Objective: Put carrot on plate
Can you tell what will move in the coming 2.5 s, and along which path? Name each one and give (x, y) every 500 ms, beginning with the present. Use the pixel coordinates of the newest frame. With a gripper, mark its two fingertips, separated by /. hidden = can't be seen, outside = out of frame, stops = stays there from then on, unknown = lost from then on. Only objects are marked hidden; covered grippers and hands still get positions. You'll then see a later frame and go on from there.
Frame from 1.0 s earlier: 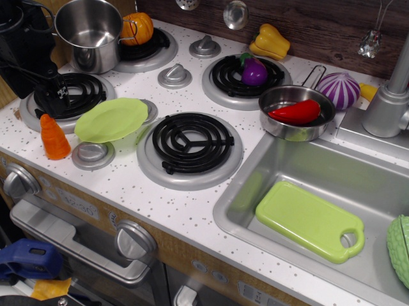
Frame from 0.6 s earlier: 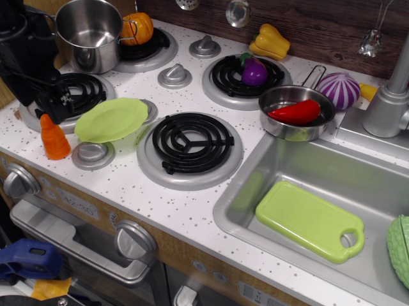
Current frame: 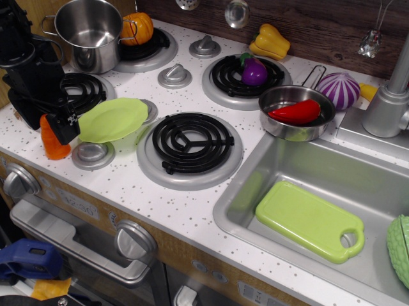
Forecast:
orange toy carrot: (54, 138) (56, 133) (58, 106) (83, 86) (104, 93) (118, 103)
black robot gripper: (35, 128)/(65, 144) (40, 128)/(58, 136) (40, 97)/(58, 106) (65, 77)/(83, 86) (87, 86)/(105, 94) (102, 98)/(119, 105)

